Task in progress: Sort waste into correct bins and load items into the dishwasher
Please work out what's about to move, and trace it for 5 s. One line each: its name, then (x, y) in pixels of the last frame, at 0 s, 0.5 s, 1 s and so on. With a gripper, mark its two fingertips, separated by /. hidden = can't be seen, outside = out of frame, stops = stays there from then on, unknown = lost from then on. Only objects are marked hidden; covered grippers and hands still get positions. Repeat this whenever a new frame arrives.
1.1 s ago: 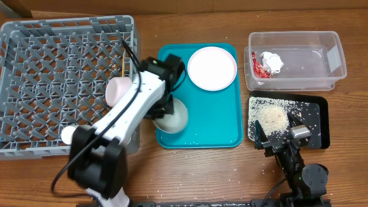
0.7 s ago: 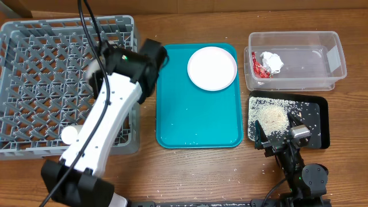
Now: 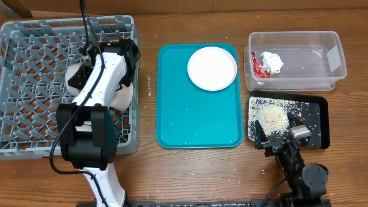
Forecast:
grey bowl: (79, 79) (91, 86) (102, 91) hidden hidden (102, 91) stops
pale pink plate: (212, 68) (212, 68) (212, 68) hidden hidden (55, 65) (67, 89) (64, 96) stops
robot's left gripper: (69, 84)/(72, 84) (99, 67)/(120, 65) (176, 59)/(193, 56) (180, 87)/(180, 87) (71, 51)/(71, 51) (36, 66)/(36, 66) (41, 69)/(59, 70) (51, 70)/(98, 65) (83, 88)/(126, 91) (93, 109)/(132, 114) (111, 114)/(143, 120)

